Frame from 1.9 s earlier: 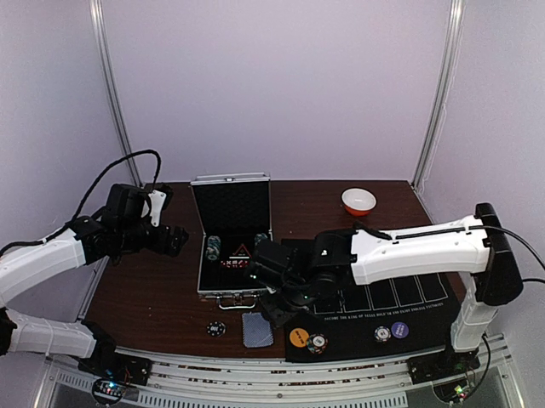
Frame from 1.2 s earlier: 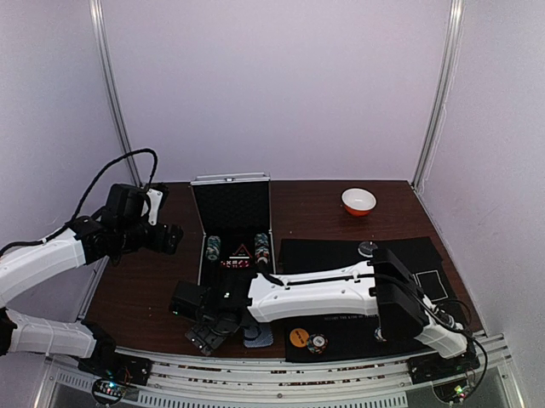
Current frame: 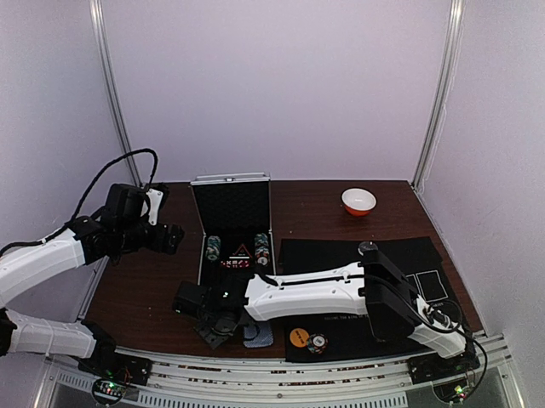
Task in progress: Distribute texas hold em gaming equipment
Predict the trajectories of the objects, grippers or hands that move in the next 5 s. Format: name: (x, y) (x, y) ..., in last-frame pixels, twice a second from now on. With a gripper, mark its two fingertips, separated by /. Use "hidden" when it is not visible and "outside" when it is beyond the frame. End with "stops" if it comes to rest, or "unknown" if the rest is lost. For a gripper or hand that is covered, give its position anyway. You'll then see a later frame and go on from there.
right gripper: (210, 348)/(215, 349) (209, 344)/(214, 344) (208, 333)/(213, 334) (255, 322)/(260, 323) (294, 319)/(299, 320) (289, 325)/(294, 326) (286, 324)/(291, 325) (270, 322)/(277, 324) (246, 330)/(255, 330) (239, 347)/(249, 346) (238, 355)/(249, 354)

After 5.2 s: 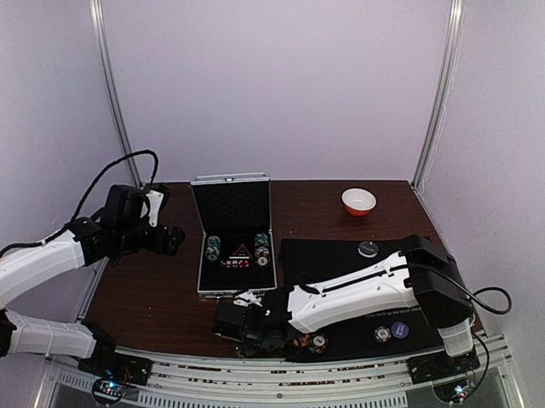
blue-backed card deck: hidden hidden (236, 337) (232, 339) (233, 340) (234, 339) (235, 338) (237, 337) (238, 339) (242, 337) (241, 322)
left gripper: (185, 234)/(178, 247) (185, 234)/(178, 247) (185, 234)/(178, 247) (186, 234)/(179, 246) (192, 239)/(186, 250) (215, 281)/(216, 282) (239, 322)/(246, 313) (251, 342)/(263, 328) (250, 344)/(266, 334) (253, 340)/(269, 332) (254, 325)/(268, 314)
right gripper: (239, 355)/(250, 354) (246, 355)/(252, 355) (239, 352)/(244, 349) (238, 355)/(242, 350) (238, 353)/(241, 349) (259, 335)/(263, 336) (280, 318)/(285, 322) (290, 309)/(295, 315) (290, 309)/(295, 315) (294, 308)/(298, 314) (302, 290)/(304, 295)

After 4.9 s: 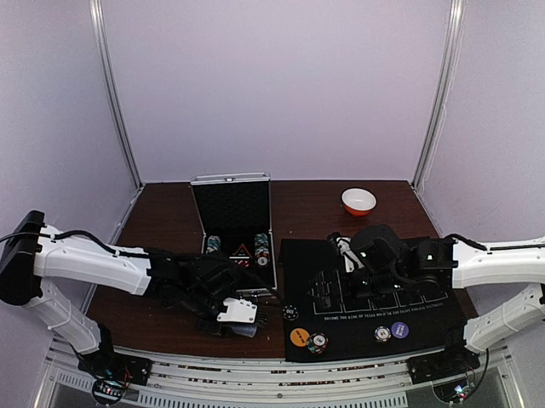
blue-backed card deck: (238, 327) (255, 294) (254, 289) (253, 288) (253, 288) (254, 286) stops
blue-backed playing card: hidden hidden hidden hidden hidden hidden (261, 283) (261, 283) (261, 281) (263, 280) (273, 274)
left gripper: (251, 331)/(265, 320) (267, 296)/(283, 279) (266, 292)/(283, 275) (265, 291)/(282, 274) (264, 290)/(281, 273) (264, 289)/(281, 272) (264, 287)/(280, 271) (264, 286)/(280, 270) (263, 286)/(279, 267) stops
right gripper: (307, 292)/(309, 298) (280, 276)/(280, 283) (269, 278)/(272, 287) (265, 277)/(269, 287) (264, 277)/(267, 286) (265, 276)/(267, 284) (266, 275)/(268, 283) (267, 275)/(268, 282) (271, 270)/(272, 275) (273, 269)/(274, 273) (285, 266)/(286, 269)

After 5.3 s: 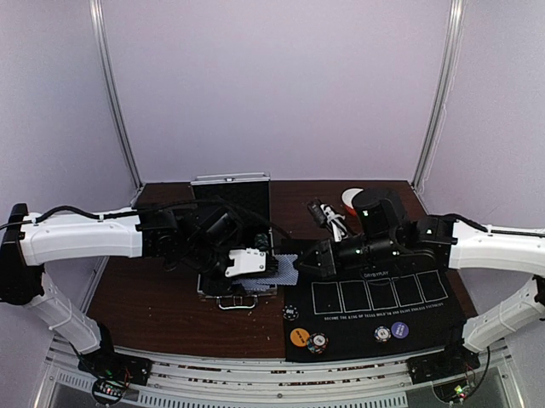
blue-backed card deck: (251, 283) (250, 282) (249, 281) (247, 279) (246, 278) stops
blue-backed playing card: (280, 269) (320, 247) (302, 285) (269, 331) (262, 332) stops
blue-backed playing card: hidden hidden hidden hidden hidden hidden hidden hidden hidden (252, 272) (272, 255)
left gripper: (262, 286)/(278, 266) (261, 285)/(277, 265) (260, 284)/(275, 264) (259, 282)/(273, 261) (257, 280)/(271, 259) (256, 280)/(271, 257) stops
right gripper: (293, 263)/(294, 266) (333, 242)/(334, 244) (313, 279)/(314, 281) (279, 323)/(280, 326) (276, 318)/(278, 323) (277, 304)/(281, 313) (266, 258)/(267, 270) (259, 257)/(261, 270) (260, 259)/(261, 267) (261, 260)/(262, 264) (284, 248)/(284, 251)

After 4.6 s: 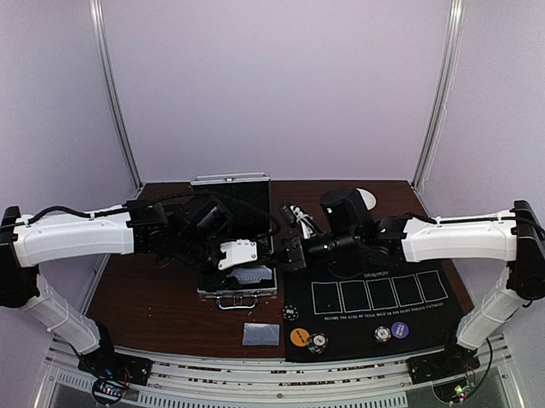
blue-backed card deck: (244, 275) (243, 275) (243, 275) (239, 275) (238, 277) (237, 275) (237, 274) stops
blue-backed playing card: (254, 271) (280, 248) (349, 230) (369, 244) (379, 303) (410, 309) (433, 314) (430, 316) (430, 319) stops
left gripper: (255, 277)/(268, 255) (254, 278)/(268, 256) (254, 277)/(267, 255) (250, 277)/(262, 256) (250, 280)/(261, 258) (249, 278)/(260, 256) (248, 276)/(259, 255) (248, 276)/(259, 254) (245, 273)/(254, 251) stops
right gripper: (263, 259)/(264, 263) (292, 244)/(293, 246) (361, 229)/(362, 231) (379, 236)/(381, 239) (385, 289)/(387, 291) (416, 296)/(418, 298) (438, 302)/(441, 304) (437, 304)/(440, 306) (438, 308)/(441, 309) (439, 313)/(445, 315) (431, 305)/(446, 306)

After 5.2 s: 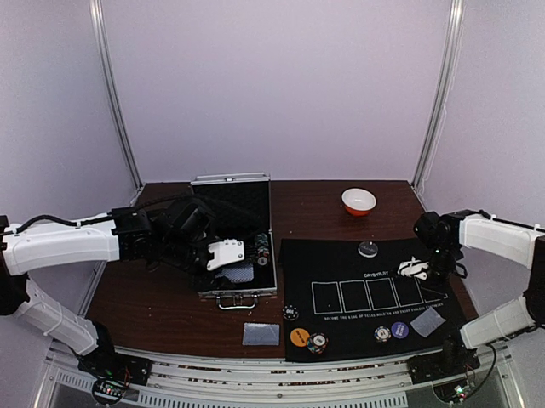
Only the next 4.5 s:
right gripper: (425, 298)/(445, 298) (426, 307)/(444, 308) (426, 311)/(443, 311) (420, 305)/(438, 305) (426, 311)/(442, 310) (430, 316)/(446, 312) (405, 240)/(424, 247) (304, 230)/(309, 235) (251, 255)/(253, 264) (244, 258)/(247, 269)

